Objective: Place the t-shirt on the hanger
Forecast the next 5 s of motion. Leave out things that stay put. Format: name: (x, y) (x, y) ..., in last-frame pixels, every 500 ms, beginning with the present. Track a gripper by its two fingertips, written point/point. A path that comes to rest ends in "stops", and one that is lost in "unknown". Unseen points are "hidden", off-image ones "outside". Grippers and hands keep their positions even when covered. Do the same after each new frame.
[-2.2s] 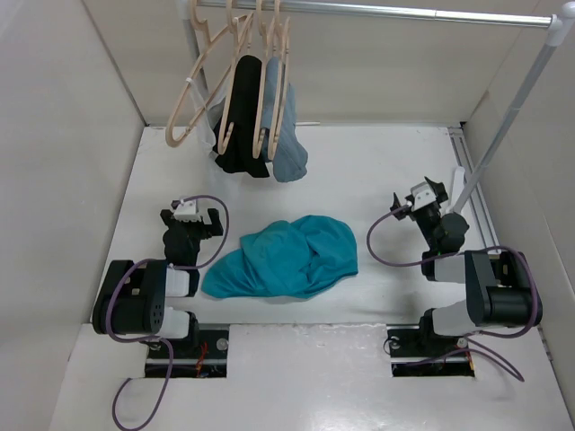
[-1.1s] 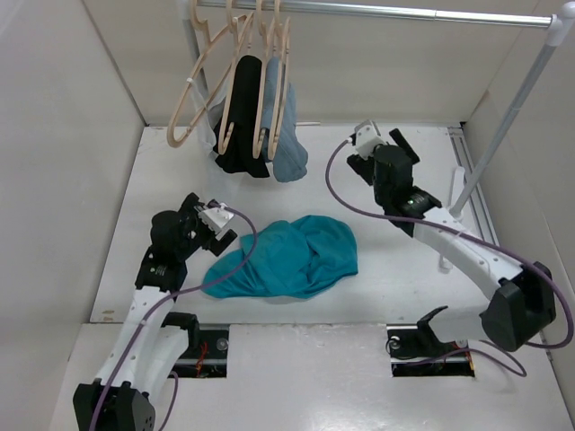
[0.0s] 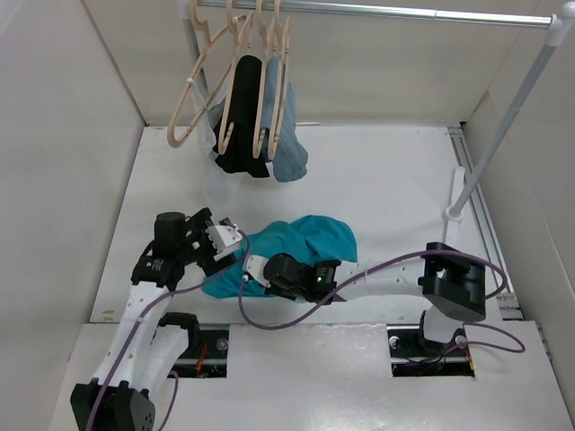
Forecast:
teal t-shirt: (286, 258) (284, 254) (298, 242) (304, 227) (303, 229) (306, 227) (309, 227) (308, 235) (305, 242) stops
robot's left gripper: (211, 225)/(227, 256) (233, 244)/(238, 277) (251, 248)/(249, 280) (257, 254)/(256, 268) (255, 265)/(255, 268) (249, 266)/(249, 268) (230, 234)/(231, 236) (220, 258)/(221, 273) (219, 221)/(239, 250) (200, 213)/(233, 230) (195, 212)/(229, 227)
robot's right gripper: (279, 282)/(280, 281) (316, 218)/(316, 218) (355, 194)/(355, 194) (342, 169)/(367, 165) (374, 219)/(390, 221) (370, 217)/(370, 217) (402, 198)/(402, 198) (404, 223)/(431, 233) (351, 203)/(379, 190) (334, 103)/(369, 79) (275, 80)/(301, 63)

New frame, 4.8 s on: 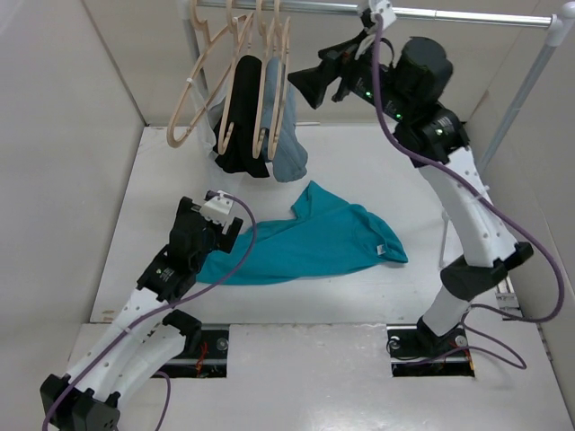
teal t-shirt: (305, 242) (305, 242) (305, 242) (305, 242) (305, 242) (305, 242) (290, 243) (265, 247) (254, 249) stops
beige plastic hanger: (279, 83) (283, 79) (287, 72) (303, 61) (321, 87) (354, 146) (369, 184) (364, 212) (372, 222) (377, 225) (374, 228)
robot's left gripper: (195, 211)/(229, 226) (195, 212)/(229, 227) (194, 212)/(229, 227) (195, 211)/(229, 227) (223, 217)/(238, 230) (258, 220)/(266, 251) (244, 263)/(244, 265) (216, 227)/(220, 260) (313, 224)/(316, 234) (312, 234)/(316, 244) (302, 244)/(303, 246)
robot's right gripper: (289, 74)/(317, 52) (271, 79)/(292, 66) (282, 86)/(286, 84) (309, 79)/(310, 79) (337, 117)/(338, 117) (371, 171)/(373, 170) (391, 211)/(392, 211) (379, 229)/(380, 229) (388, 240)/(389, 239) (394, 242)/(395, 242) (391, 243)/(392, 243)

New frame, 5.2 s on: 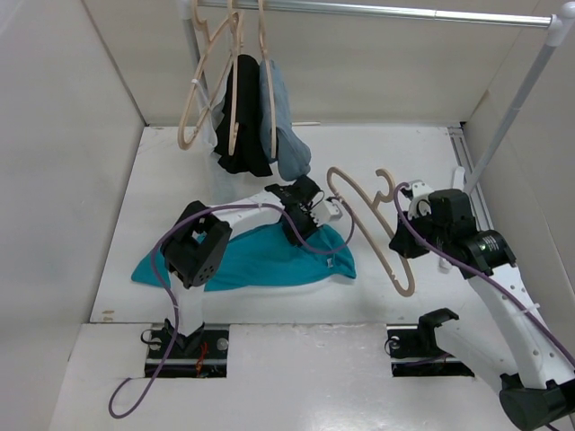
teal t-shirt: (252, 250) (249, 246) (248, 245) (248, 245) (251, 245) (259, 246) (269, 243) (272, 241) (272, 247) (267, 249) (269, 250)
beige plastic hanger: (373, 228) (368, 250) (357, 268) (353, 263) (346, 248) (344, 243) (348, 241) (348, 242) (342, 244) (333, 241) (327, 244)
robot's left gripper: (301, 244)/(302, 246) (294, 227)/(295, 228) (296, 217)/(297, 219) (297, 217)/(298, 218) (312, 223)/(313, 224) (296, 244)/(298, 259) (308, 196)/(310, 231) (325, 190)/(321, 223) (313, 221)/(312, 224) (298, 228)/(297, 231) (294, 233)/(293, 236)
robot's right gripper: (390, 244)/(391, 244) (386, 263)/(387, 262) (378, 280)/(379, 279) (374, 279)/(375, 278) (353, 255)/(354, 255) (356, 252)/(357, 252) (361, 253)/(362, 252) (359, 255)/(360, 254) (360, 254)/(361, 253) (346, 232)/(368, 211) (342, 255)/(362, 242)

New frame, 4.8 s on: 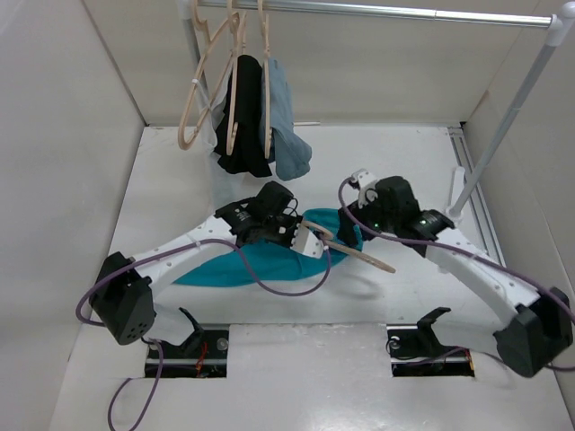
teal t-shirt: (269, 250) (269, 251) (271, 249) (276, 246) (280, 243) (279, 246) (293, 256) (295, 259) (296, 260) (299, 261) (363, 222)
beige plastic hanger: (329, 242) (323, 248) (321, 237) (319, 224) (317, 213) (313, 219) (331, 234) (336, 235) (339, 235) (344, 235) (398, 183)
robot's left gripper: (295, 229)/(294, 232) (294, 233)/(292, 236) (286, 228)/(286, 231) (284, 214)/(284, 217) (274, 208)/(274, 211) (283, 216)/(283, 219) (291, 228)/(290, 231) (294, 228)/(294, 231) (292, 225)/(292, 228) (281, 204)/(283, 217) (279, 183)/(291, 219)
robot's right gripper: (338, 236)/(358, 222) (345, 258)/(363, 248) (372, 244)/(372, 244) (392, 238)/(392, 238) (391, 219)/(391, 219) (358, 220)/(360, 219) (348, 216)/(365, 200) (338, 246)/(346, 230) (335, 241)/(336, 240) (353, 240)/(353, 239) (408, 196)/(409, 195)

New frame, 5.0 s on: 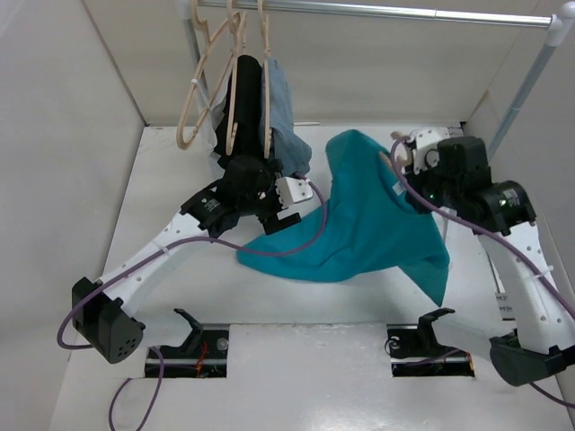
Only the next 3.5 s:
teal t-shirt: (366, 221) (416, 156) (437, 135) (448, 125) (451, 121) (451, 129) (456, 144) (461, 142)
beige plastic hanger: (401, 181) (426, 112) (469, 77) (490, 53) (494, 48) (488, 68) (486, 77) (487, 76)
robot's left gripper: (279, 183)/(291, 219) (276, 189)/(289, 225) (273, 194)/(286, 230) (270, 198)/(283, 234) (268, 200)/(281, 235) (268, 200)/(282, 235) (270, 201)/(283, 237) (243, 217)/(266, 242)
robot's right gripper: (409, 196)/(410, 195) (435, 132)/(437, 132) (478, 102)/(479, 101) (491, 87)/(493, 87) (487, 81)/(488, 81) (469, 106)/(507, 106) (455, 112)/(507, 99) (348, 219)/(373, 198)

